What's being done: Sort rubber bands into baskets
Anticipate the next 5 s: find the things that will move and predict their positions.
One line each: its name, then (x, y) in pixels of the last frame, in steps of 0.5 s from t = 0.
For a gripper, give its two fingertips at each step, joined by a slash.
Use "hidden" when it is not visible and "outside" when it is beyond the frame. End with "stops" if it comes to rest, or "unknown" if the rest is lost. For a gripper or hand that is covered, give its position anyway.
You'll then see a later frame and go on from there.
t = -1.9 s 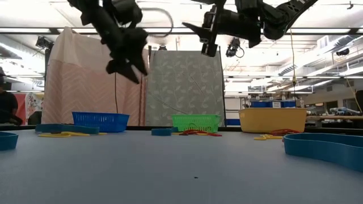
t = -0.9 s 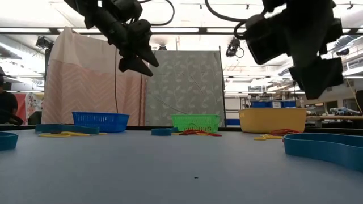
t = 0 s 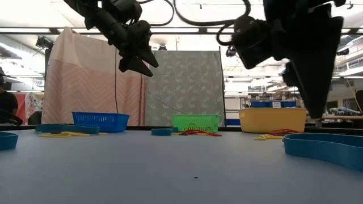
wide blue rubber band: (326, 150) (326, 150) (301, 137) (238, 103) (171, 76) (136, 78) (116, 86) (112, 99) (112, 108) (112, 109) hidden
robot's left gripper: (152, 76)/(157, 67) (151, 76)/(157, 67) (152, 75)/(157, 66) (154, 71)/(159, 62) (145, 1)/outside outside outside outside outside outside (102, 46)/(107, 33)
robot's right gripper: (317, 103)/(318, 117) (325, 145)/(331, 146) (328, 106)/(328, 107) (248, 34)/(248, 35) (170, 53)/(170, 53) (137, 59)/(137, 59) (116, 62)/(116, 62) (115, 89)/(117, 91) (108, 87)/(118, 101) (126, 82)/(136, 89) (169, 62)/(176, 66)

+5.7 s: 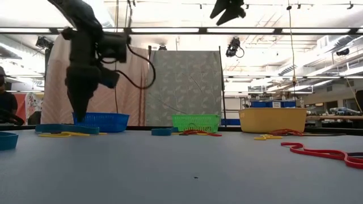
wide blue rubber band: (67, 129) (67, 129) (80, 115) (122, 74) (92, 98) (95, 103) (98, 108) (101, 112) hidden hidden hidden
robot's left gripper: (80, 121)/(81, 119) (78, 132)/(78, 133) (88, 111)/(88, 111) (120, 58)/(120, 58) (109, 91)/(109, 91) (120, 81)/(120, 81) (112, 87)/(112, 87) (100, 107)/(101, 107) (106, 94)/(112, 94) (138, 90)/(138, 85) (157, 126)/(148, 132)

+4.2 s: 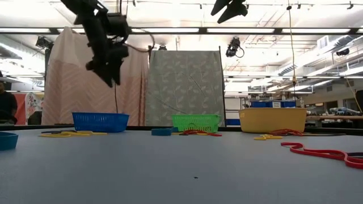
wide blue rubber band: (164, 131) (164, 131) (164, 131) (160, 122) (137, 96) (113, 95) (102, 104) (96, 109) (91, 113) stops
robot's left gripper: (113, 87)/(120, 85) (152, 101)/(144, 102) (155, 135)/(147, 141) (152, 133)/(152, 133) (144, 74)/(144, 74) (121, 81)/(121, 81) (95, 104)/(95, 104) (94, 101)/(98, 101) (104, 80)/(109, 72) (44, 89)/(16, 71) (43, 123)/outside

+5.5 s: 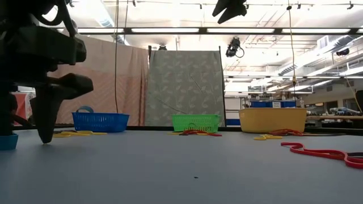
wide blue rubber band: (7, 141) (48, 107) (89, 73) (110, 82) (105, 102) (114, 114) (117, 116) stops
robot's left gripper: (46, 142)/(10, 147) (51, 103)/(50, 103) (109, 45)/(109, 45) (119, 64)/(119, 64) (109, 92)/(109, 92) (113, 84)/(116, 85) (122, 63)/(130, 59) (145, 52)/(150, 38) (149, 45)/(154, 30) stops
robot's right gripper: (213, 15)/(219, 23) (214, 15)/(219, 23) (213, 15)/(219, 23) (211, 13)/(217, 21) (210, 12)/(217, 21) (210, 12)/(217, 21) (216, 20)/(223, 30) (288, 90)/(293, 99) (276, 108)/(286, 113) (260, 118)/(278, 120) (264, 137)/(284, 139)

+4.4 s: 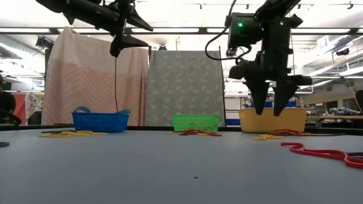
thin yellow rubber band: (268, 137) (268, 137) (263, 129) (277, 106) (353, 44) hidden hidden hidden hidden hidden hidden
robot's right gripper: (259, 114)/(276, 116) (262, 134)/(282, 136) (279, 142)/(280, 142) (261, 92)/(261, 92) outside outside outside outside outside outside outside

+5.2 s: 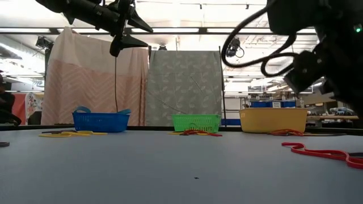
robot's left gripper: (148, 45)/(154, 32) (148, 45)/(153, 32) (148, 45)/(153, 32) (149, 43)/(154, 29) (150, 41)/(154, 28) (150, 41)/(154, 28) (150, 41)/(154, 28) (150, 41)/(154, 28) (150, 41)/(154, 29) (150, 41)/(154, 28) (151, 35)/(156, 21)

